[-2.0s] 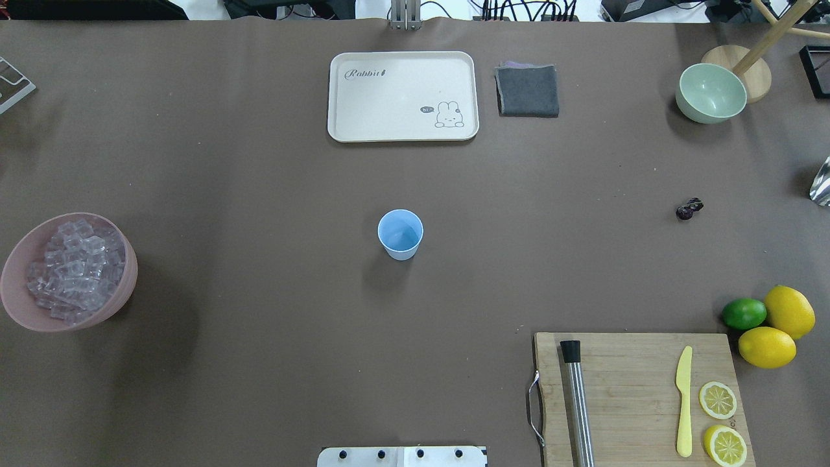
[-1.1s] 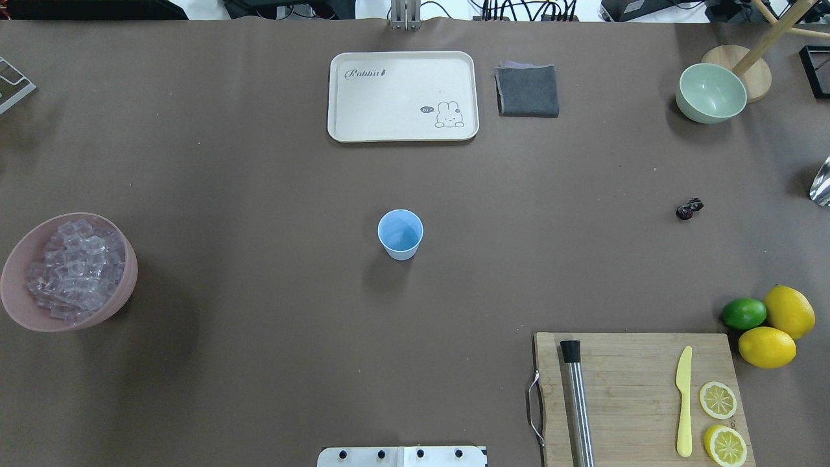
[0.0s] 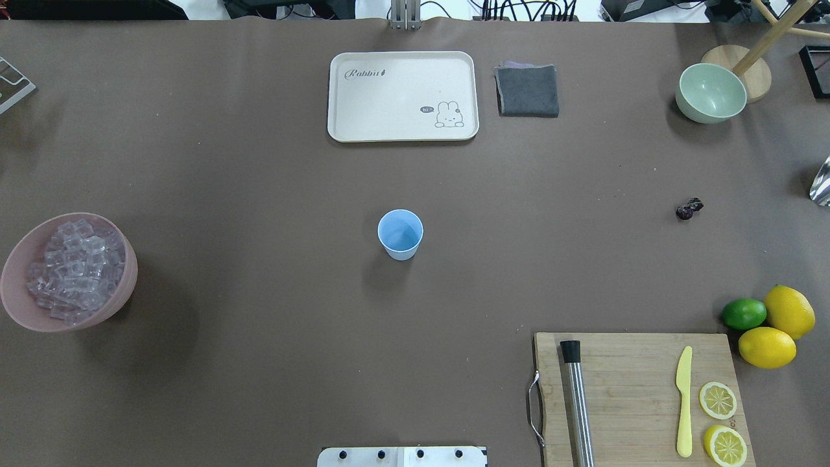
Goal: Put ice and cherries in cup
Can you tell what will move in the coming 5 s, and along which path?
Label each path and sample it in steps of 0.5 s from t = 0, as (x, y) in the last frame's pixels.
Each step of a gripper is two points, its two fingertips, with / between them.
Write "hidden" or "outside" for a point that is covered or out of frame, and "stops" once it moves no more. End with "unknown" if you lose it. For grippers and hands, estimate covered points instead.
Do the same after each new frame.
clear ice cube: (102, 254) (102, 254) (102, 254) (102, 254) (102, 254) (102, 254) (105, 244) (110, 225) (178, 196) (304, 196) (374, 211)
robot's left gripper: outside outside (49, 215)/(91, 229) (60, 245)/(98, 260) (81, 244)/(105, 254) (86, 242)/(110, 252) (90, 244)/(105, 251) (88, 238)/(98, 243) (172, 199)/(182, 199) (307, 196)/(317, 194) (378, 219)/(391, 217)

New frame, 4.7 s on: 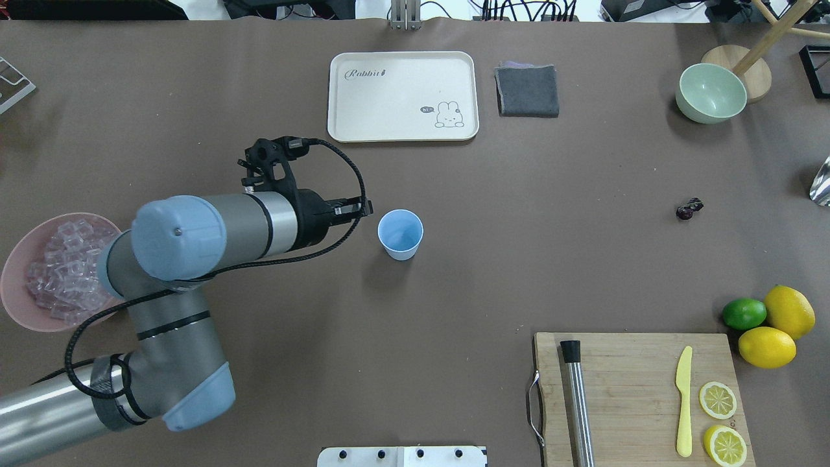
clear ice cube: (366, 206) (382, 216) (398, 225) (405, 233) stops
robot's left gripper: (357, 209)/(369, 206) (381, 223)/(393, 221) (390, 228)/(405, 225) (359, 233)/(404, 226) (249, 234)/(298, 237) (92, 245)/(139, 263) (40, 273)/(81, 295) (33, 270)/(67, 302) (28, 246)/(50, 292) (34, 232)/(53, 279) (41, 240)/(57, 289)

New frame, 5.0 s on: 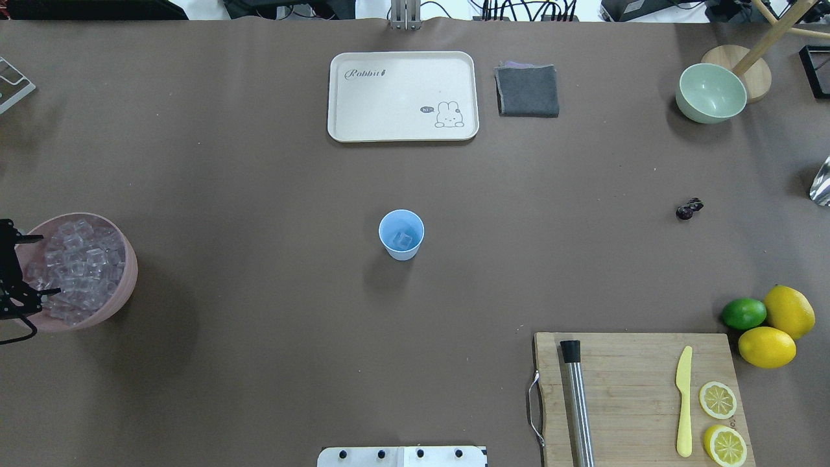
clear ice cube: (69, 274) (65, 276) (61, 278) (68, 273) (70, 274) (63, 271) (57, 268) (56, 262) (90, 240) (217, 221) (331, 208)
robot's left gripper: (41, 241)/(57, 289) (33, 258)/(45, 307) (48, 262)/(58, 311) (68, 257)/(77, 301) (75, 260)/(82, 294) (75, 262)/(80, 288) (68, 258)/(74, 285) (56, 255)/(63, 282) (96, 235)/(108, 255) (192, 195)/(210, 201) (324, 210)/(346, 208)

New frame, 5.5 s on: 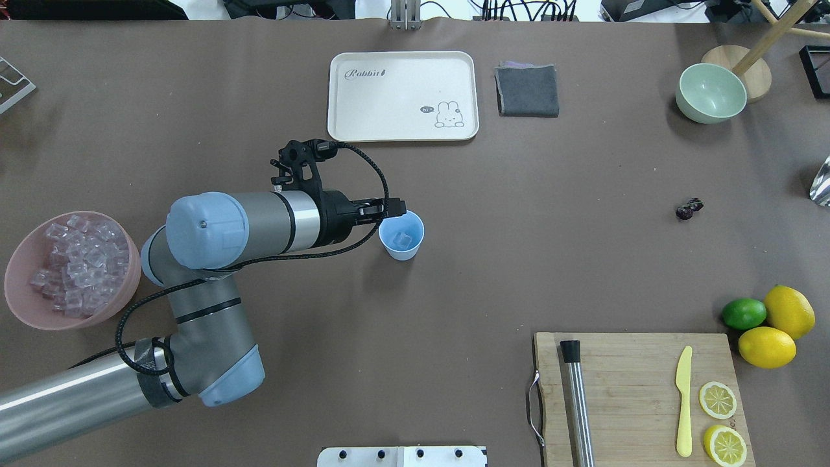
clear ice cube: (394, 209) (406, 214) (412, 218) (402, 229) stops
robot's left gripper: (381, 211)/(404, 208) (393, 218)/(417, 214) (397, 218)/(422, 214) (388, 220)/(428, 214) (373, 214)/(418, 207) (259, 188)/(314, 194) (79, 142)/(137, 158) outside/(11, 138) outside/(2, 137) outside/(5, 132) outside/(6, 131)
robot's right gripper: outside outside outside outside outside outside (746, 144)/(804, 152) (710, 167)/(764, 167) (698, 174)/(744, 177) (688, 184)/(720, 191) (690, 198)/(716, 205)

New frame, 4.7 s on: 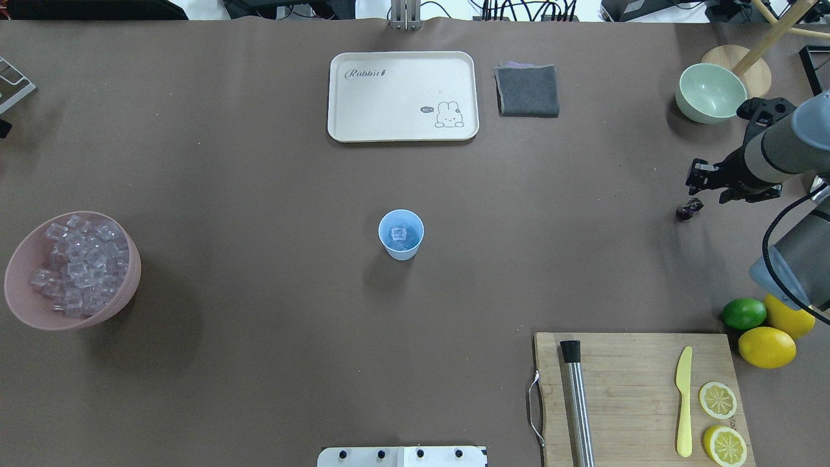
pair of dark cherries: (689, 209) (689, 209) (691, 209) (690, 207) (648, 188) (569, 176) (486, 191) (421, 222) (405, 236) stops
robot's left gripper: outside/(6, 132) outside/(6, 131) outside/(5, 131) outside/(5, 131) outside/(5, 131) outside/(5, 132) outside/(5, 130) outside/(2, 126) outside/(1, 125) outside outside
robot's right gripper: (689, 191)/(719, 198) (688, 200)/(711, 208) (686, 202)/(701, 207) (690, 203)/(691, 204) (654, 176)/(654, 176) (580, 157)/(580, 157) (469, 183)/(469, 183) (409, 217)/(409, 217) (391, 225)/(398, 227) (376, 222)/(422, 236) (453, 184)/(506, 197)

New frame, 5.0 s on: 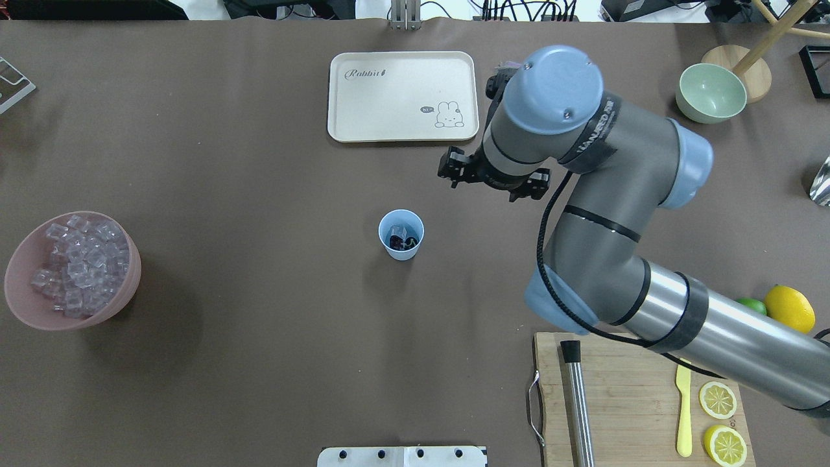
robot's right gripper: (458, 181)/(511, 194) (596, 121)/(651, 124) (759, 127)/(816, 120) outside outside outside outside outside outside outside outside

